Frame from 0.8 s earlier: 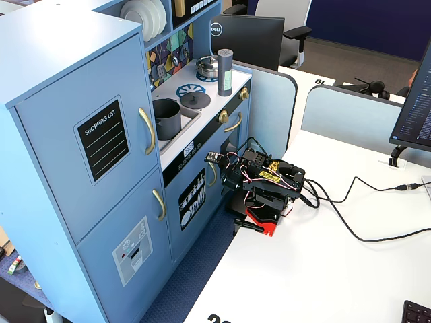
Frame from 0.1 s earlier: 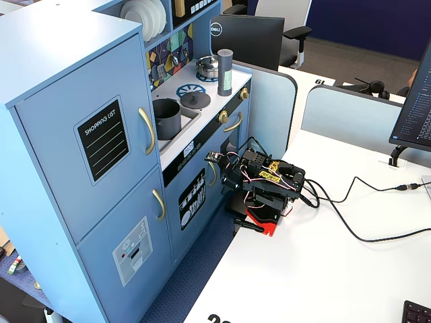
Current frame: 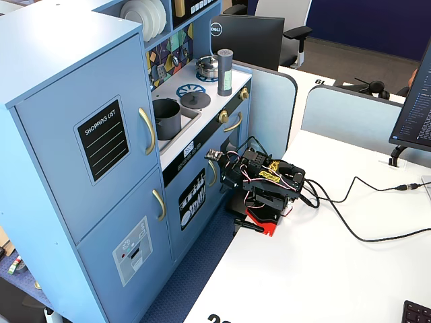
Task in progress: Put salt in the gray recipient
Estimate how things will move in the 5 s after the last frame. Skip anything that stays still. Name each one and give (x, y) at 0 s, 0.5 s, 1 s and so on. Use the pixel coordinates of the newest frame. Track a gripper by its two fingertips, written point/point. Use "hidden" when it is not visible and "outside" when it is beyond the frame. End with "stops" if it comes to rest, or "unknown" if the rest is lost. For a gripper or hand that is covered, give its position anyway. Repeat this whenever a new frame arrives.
gray salt shaker with green label: (225, 73) (225, 73) (225, 73) (225, 73) (225, 73) (221, 71) (208, 64) (186, 67) (160, 83) (157, 83) (151, 83)
black robot gripper: (220, 192)/(223, 192) (220, 129)/(230, 135) (217, 101)/(235, 102) (214, 82)/(237, 80) (210, 77)/(232, 74) (206, 69)/(225, 69) (198, 61)/(213, 62) (178, 68)/(188, 63) (155, 94)/(159, 72) (152, 95)/(157, 75) (146, 94)/(151, 75)

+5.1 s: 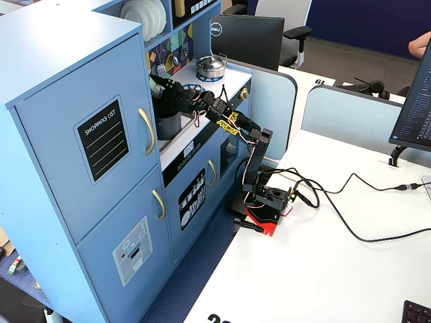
gray salt shaker with green label: (150, 83) (150, 87) (150, 87) (168, 77) (215, 51) (219, 62) (223, 70) stops
black robot gripper: (144, 94)/(150, 75) (145, 98)/(150, 79) (145, 97)/(150, 79) (162, 82)/(170, 71) (205, 45)/(221, 52) (209, 58)/(225, 61) (213, 69)/(229, 69) (212, 74)/(231, 72) (216, 81)/(235, 77) (214, 147)/(227, 155) (221, 195)/(224, 194)

